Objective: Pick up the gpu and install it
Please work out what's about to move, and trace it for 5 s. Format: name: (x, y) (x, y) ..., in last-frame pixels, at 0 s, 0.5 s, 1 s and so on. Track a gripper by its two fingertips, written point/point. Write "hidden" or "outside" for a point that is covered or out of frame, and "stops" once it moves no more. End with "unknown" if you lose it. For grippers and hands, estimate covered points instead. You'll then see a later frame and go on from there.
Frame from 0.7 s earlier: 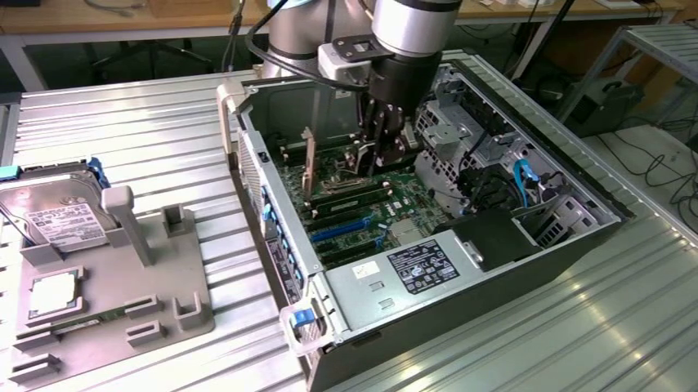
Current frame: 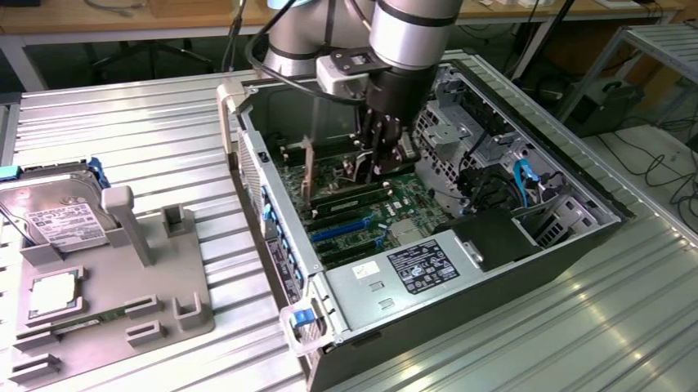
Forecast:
graphics card with metal bracket: (358, 171) (356, 176) (354, 182) (352, 188) (351, 191) (351, 193) (350, 196) (348, 199) (347, 202) (345, 206) (344, 209)
gripper: (368, 171)/(374, 180) (365, 175)/(371, 185) (367, 182)/(373, 192) (364, 187)/(369, 197) (362, 189)/(368, 199) (361, 191)/(367, 201) (360, 194)/(365, 204) (357, 197)/(362, 207) (357, 201)/(362, 211) stops

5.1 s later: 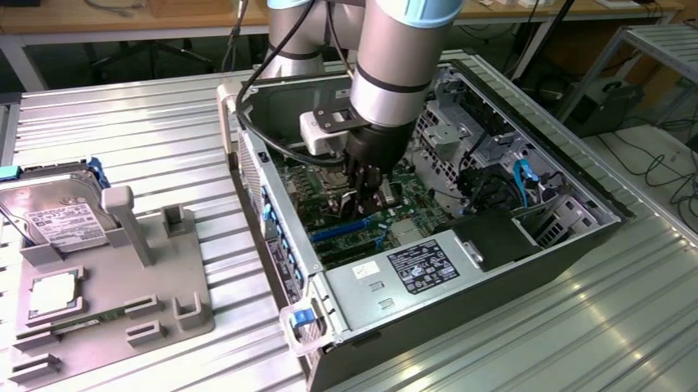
graphics card with metal bracket: (344, 209) (343, 211) (342, 214) (340, 216) (339, 217) stops

